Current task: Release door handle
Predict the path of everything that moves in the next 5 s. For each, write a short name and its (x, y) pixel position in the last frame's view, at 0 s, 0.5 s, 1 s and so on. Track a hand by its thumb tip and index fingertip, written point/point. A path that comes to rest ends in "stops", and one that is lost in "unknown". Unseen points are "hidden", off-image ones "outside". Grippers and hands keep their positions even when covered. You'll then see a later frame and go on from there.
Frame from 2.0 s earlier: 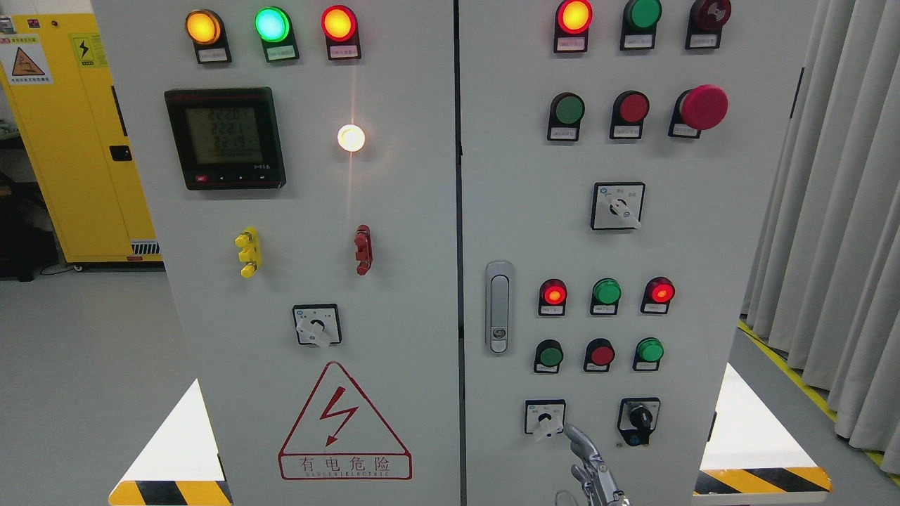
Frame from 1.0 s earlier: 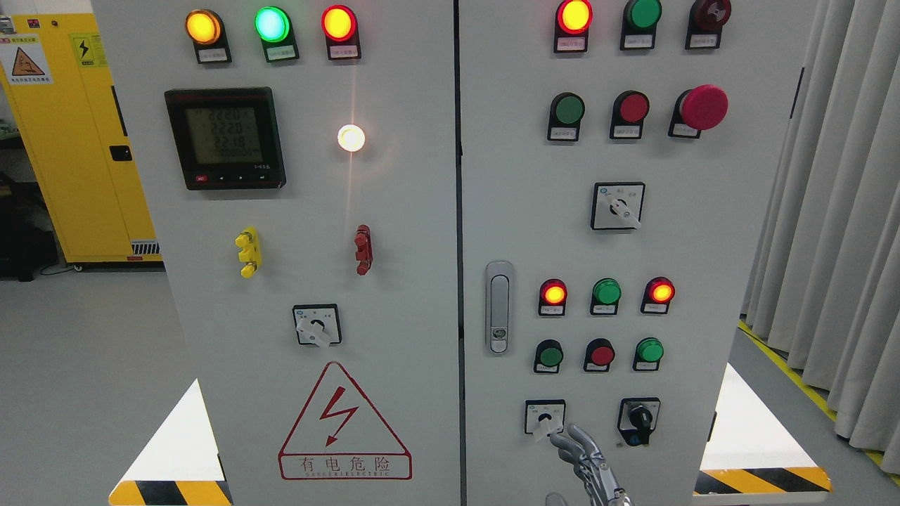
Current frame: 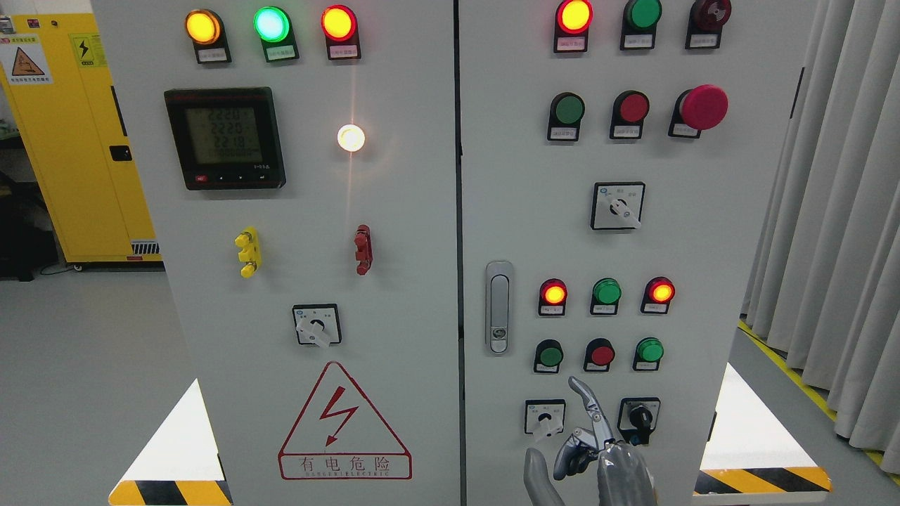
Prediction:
five-fingered robot hand: (532, 451)/(571, 379) (510, 441)/(544, 366) (493, 429)/(520, 354) (481, 416)/(503, 344) (477, 409)/(496, 337) (477, 403)/(496, 333) (477, 401)/(496, 331) stops

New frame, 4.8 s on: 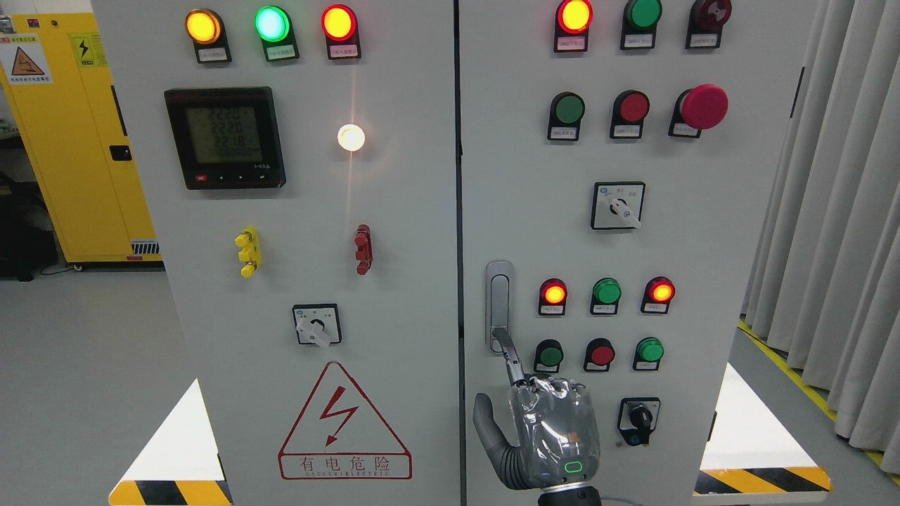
robot's right hand: (508, 418) (508, 420) (507, 422) (506, 423) (507, 424) (506, 429) (505, 430) stops

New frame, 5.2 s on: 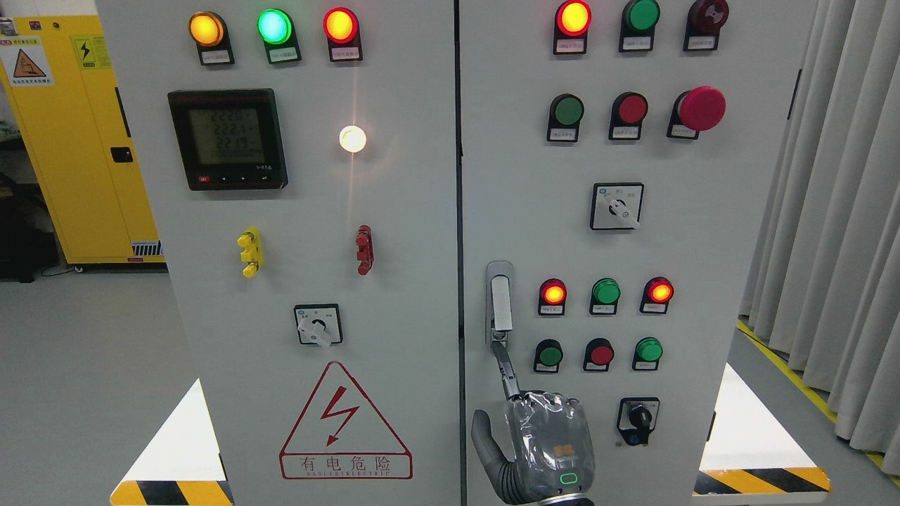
five-fingered robot hand: (480, 412)/(496, 343) (480, 409)/(496, 344) (480, 407)/(496, 344) (486, 408)/(495, 364) (493, 411)/(494, 389) (484, 423)/(498, 405) (474, 423)/(511, 418) (477, 395)/(522, 400) (481, 367)/(536, 387) (482, 347)/(537, 371) (483, 332)/(536, 360)

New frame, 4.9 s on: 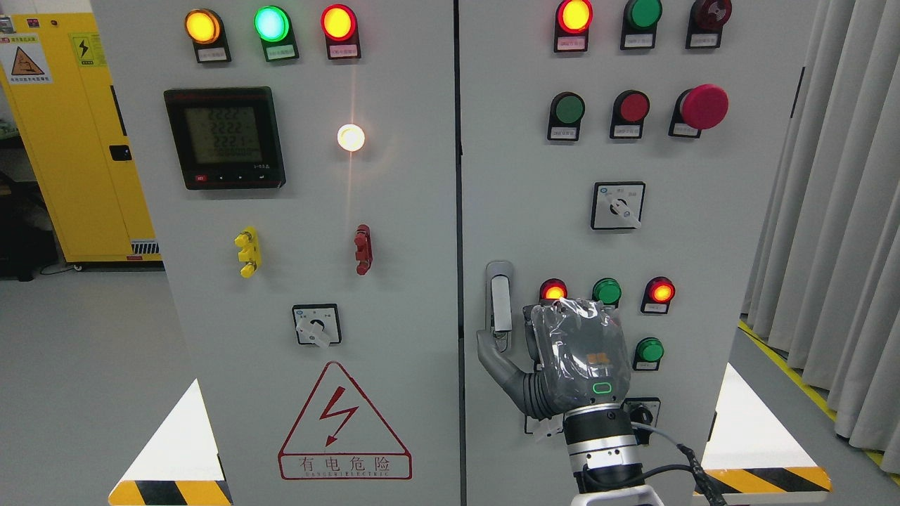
five-fingered robot hand: (482, 333)/(536, 361) (484, 327)/(534, 357) (482, 329)/(532, 356) (484, 325)/(532, 352) (483, 324)/(532, 351) (482, 323)/(532, 351) (484, 325)/(532, 351) (485, 325)/(533, 351) (492, 319)/(533, 351) stops

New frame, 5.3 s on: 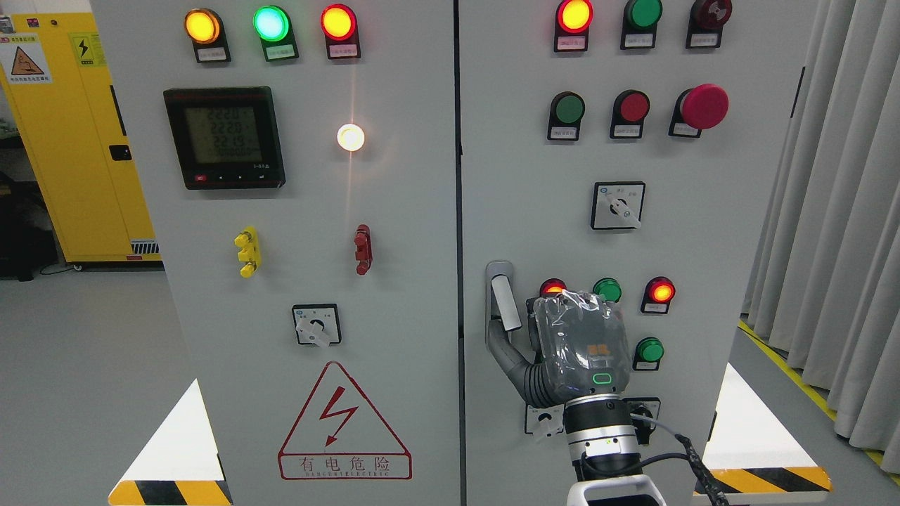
five-fingered robot hand: (495, 320)/(537, 350) (496, 320)/(541, 349) (498, 319)/(544, 349) (503, 317)/(547, 348) (507, 316)/(549, 347) (508, 316)/(550, 347) (512, 315)/(553, 346) (514, 313)/(555, 345) stops

